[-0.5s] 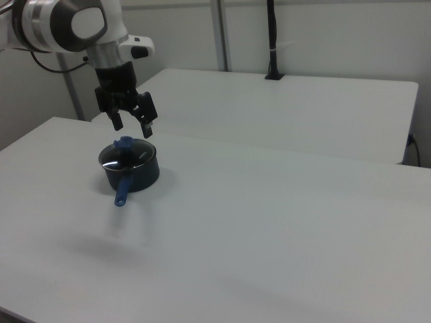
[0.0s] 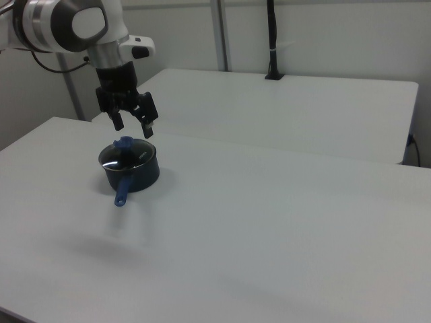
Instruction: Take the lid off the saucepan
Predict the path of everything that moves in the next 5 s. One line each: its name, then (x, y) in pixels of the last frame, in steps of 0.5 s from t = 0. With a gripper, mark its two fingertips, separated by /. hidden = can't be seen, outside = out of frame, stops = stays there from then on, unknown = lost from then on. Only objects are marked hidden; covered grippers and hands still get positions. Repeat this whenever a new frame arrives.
glass lid with blue knob: (127, 153) (127, 153) (127, 153) (127, 153) (127, 153) (127, 153) (127, 153) (127, 152) (131, 150) (152, 166) (173, 182)
gripper: (149, 136)/(122, 130) (149, 136)/(122, 130) (147, 129)/(121, 123) (139, 123)/(114, 116) (123, 129)/(103, 120) (129, 144)/(114, 135) (130, 150)/(116, 141) (130, 150)/(120, 144) (132, 141)/(122, 135) (163, 134)/(152, 128) (195, 173)/(183, 167)

